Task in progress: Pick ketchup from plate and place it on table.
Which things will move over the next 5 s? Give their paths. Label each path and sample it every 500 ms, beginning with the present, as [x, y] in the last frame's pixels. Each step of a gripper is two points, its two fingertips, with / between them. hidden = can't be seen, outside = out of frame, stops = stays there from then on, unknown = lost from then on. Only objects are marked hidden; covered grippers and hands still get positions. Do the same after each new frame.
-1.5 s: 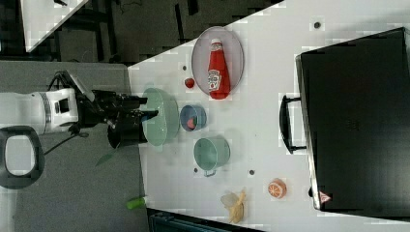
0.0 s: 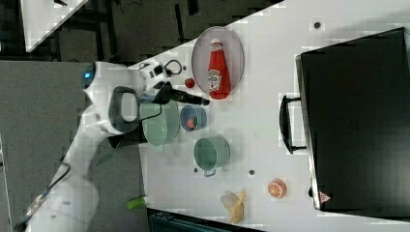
red ketchup bottle: [218, 71] [219, 69] [220, 68] [220, 67] [218, 69] [210, 70] [177, 65] [195, 90] [226, 120] [242, 132] [246, 131]
black two-finger gripper: [209, 103]/[201, 100] [218, 90]/[210, 87] [227, 77]/[220, 73] [231, 71]/[224, 67] [229, 73]/[222, 69] [221, 73]/[214, 70] [192, 69]/[183, 67] [209, 95]/[200, 92] [238, 126]/[229, 124] [252, 137]/[243, 134] [234, 118]/[219, 111]

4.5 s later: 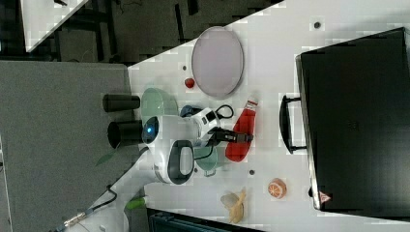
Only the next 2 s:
black two-finger gripper: [252, 138]/[243, 135] [235, 119]/[220, 112] [216, 102]/[195, 91] [174, 103]/[156, 87] [146, 104]/[129, 85]

